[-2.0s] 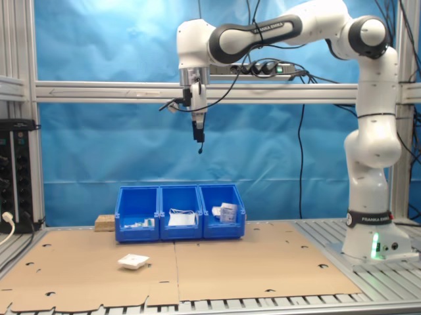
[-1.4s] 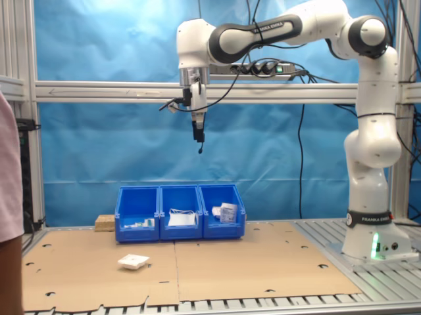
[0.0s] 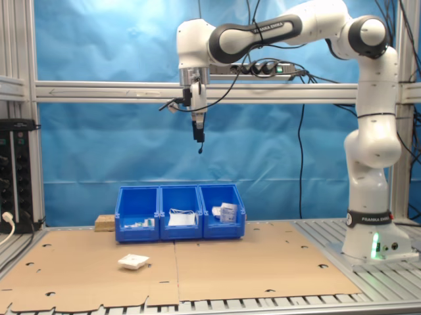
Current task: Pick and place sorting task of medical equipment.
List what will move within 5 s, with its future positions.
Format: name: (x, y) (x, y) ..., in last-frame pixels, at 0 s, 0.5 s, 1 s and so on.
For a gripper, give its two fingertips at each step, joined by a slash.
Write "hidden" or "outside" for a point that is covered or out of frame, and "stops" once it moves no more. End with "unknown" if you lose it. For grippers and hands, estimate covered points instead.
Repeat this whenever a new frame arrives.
gripper: (197, 139)/(199, 142) (194, 143)/(196, 146) (183, 160)/(184, 164) (172, 186)/(173, 190) (166, 194)/(164, 197) (157, 195)/(153, 197) (153, 215)/(147, 216) (152, 232)/(143, 234) (147, 234)/(137, 235) (140, 235)/(130, 235) (132, 241)/(121, 241)

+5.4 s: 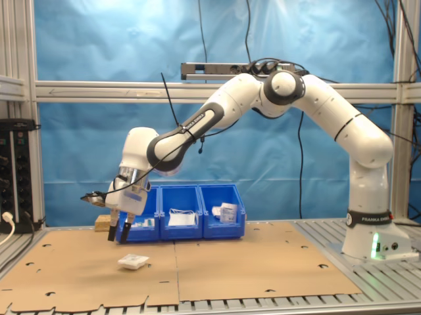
gripper: (124, 242)/(112, 241) (117, 237)/(105, 236) (117, 236)/(106, 237) (120, 238)/(110, 240) (127, 243)/(119, 247) (135, 248)/(127, 253) (139, 249)/(131, 255) (139, 250)/(131, 256) (140, 256)/(133, 263) (141, 259)/(133, 266) (142, 262)/(135, 268)

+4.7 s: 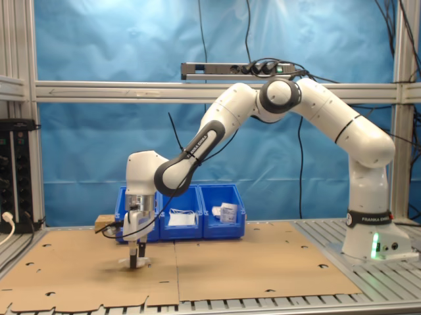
white sealed medical packet: (135, 261) (135, 261) (135, 261) (136, 260) (137, 256) (136, 245) (153, 220) (176, 191) (196, 179) (213, 181) (218, 182)
gripper: (142, 260)/(134, 267) (142, 262)/(135, 268) (142, 262)/(135, 268) (142, 262)/(135, 268) (141, 263)/(136, 268) (138, 260)/(137, 261) (145, 226)/(143, 227) (171, 193)/(170, 194) (203, 185)/(202, 186) (219, 189)/(217, 190) (221, 190)/(219, 191)

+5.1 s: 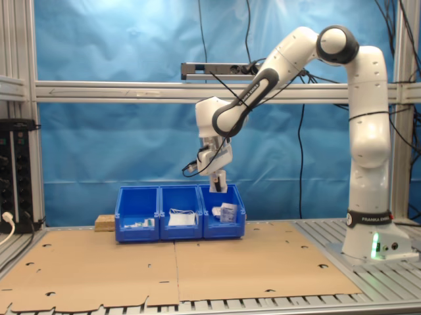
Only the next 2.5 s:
white sealed medical packet: (218, 182) (218, 183) (219, 186) (221, 199) (222, 215) (222, 215)
gripper: (221, 190)/(219, 191) (221, 190)/(220, 191) (222, 191)/(220, 192) (223, 191)/(220, 193) (226, 189)/(216, 195) (214, 183)/(204, 189)

